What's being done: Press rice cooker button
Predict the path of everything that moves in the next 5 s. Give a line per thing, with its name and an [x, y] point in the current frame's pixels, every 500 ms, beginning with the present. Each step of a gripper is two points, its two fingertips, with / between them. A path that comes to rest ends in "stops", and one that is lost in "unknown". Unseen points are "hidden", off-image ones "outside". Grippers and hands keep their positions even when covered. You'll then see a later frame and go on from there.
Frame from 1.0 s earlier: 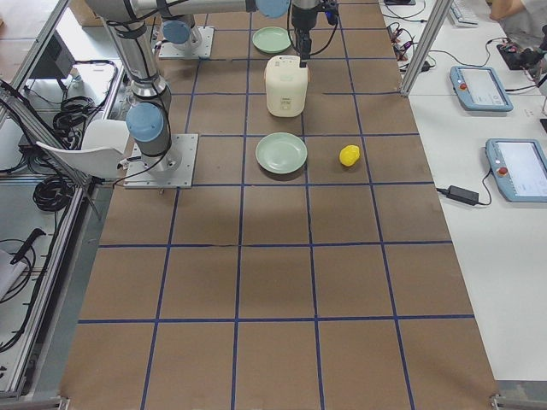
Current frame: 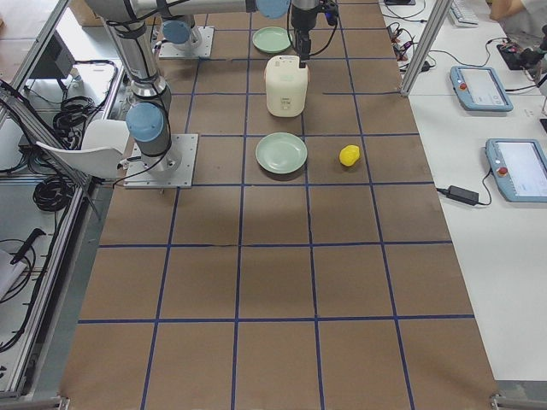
robot gripper: [302, 68]/[303, 67] [299, 69]/[300, 67] [296, 69]/[297, 68] [292, 70]/[293, 68] [288, 70]/[289, 69] [286, 72]/[287, 70] [286, 74]/[287, 72] stops

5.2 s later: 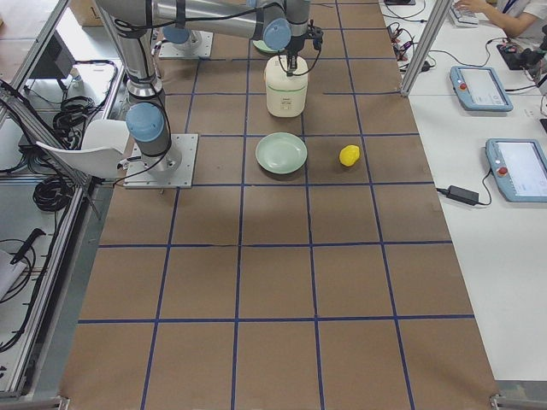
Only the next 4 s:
cream rice cooker lid: [286, 69] [286, 55] [286, 47] [286, 41] stops
robot gripper: [290, 76]/[291, 74] [296, 65]/[297, 63] stops

